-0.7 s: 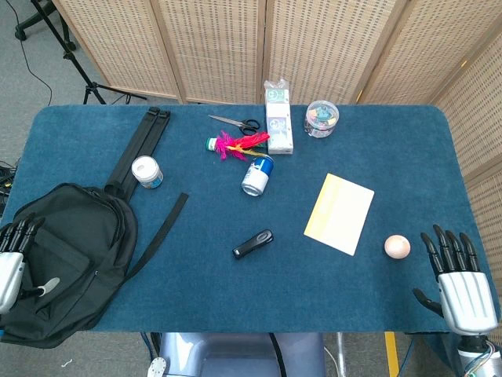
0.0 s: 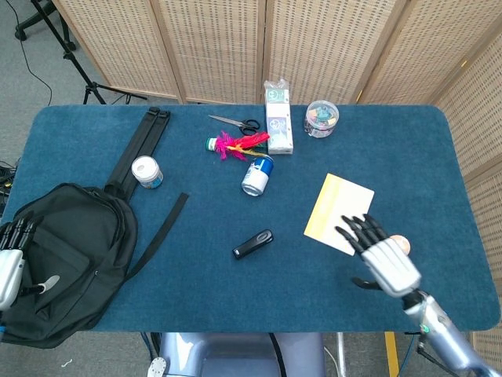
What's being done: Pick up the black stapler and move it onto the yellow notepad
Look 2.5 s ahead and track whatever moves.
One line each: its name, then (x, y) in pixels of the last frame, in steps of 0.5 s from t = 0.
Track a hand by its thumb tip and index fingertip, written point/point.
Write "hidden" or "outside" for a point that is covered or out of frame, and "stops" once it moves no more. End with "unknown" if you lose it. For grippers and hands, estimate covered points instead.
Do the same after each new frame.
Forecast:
black stapler: (253, 244) (253, 244) (253, 245) (258, 235) (308, 208) (329, 210)
left robot hand: (58, 277)/(36, 222) (57, 274)/(31, 221) (55, 272)/(27, 218) (53, 271)/(25, 217) (59, 273)/(33, 219) (59, 273)/(32, 219)
right robot hand: (353, 280)/(336, 228) (303, 273)/(270, 232) (271, 264)/(245, 234) (262, 245)/(250, 225) (314, 221)/(302, 196) (332, 219)/(321, 194)

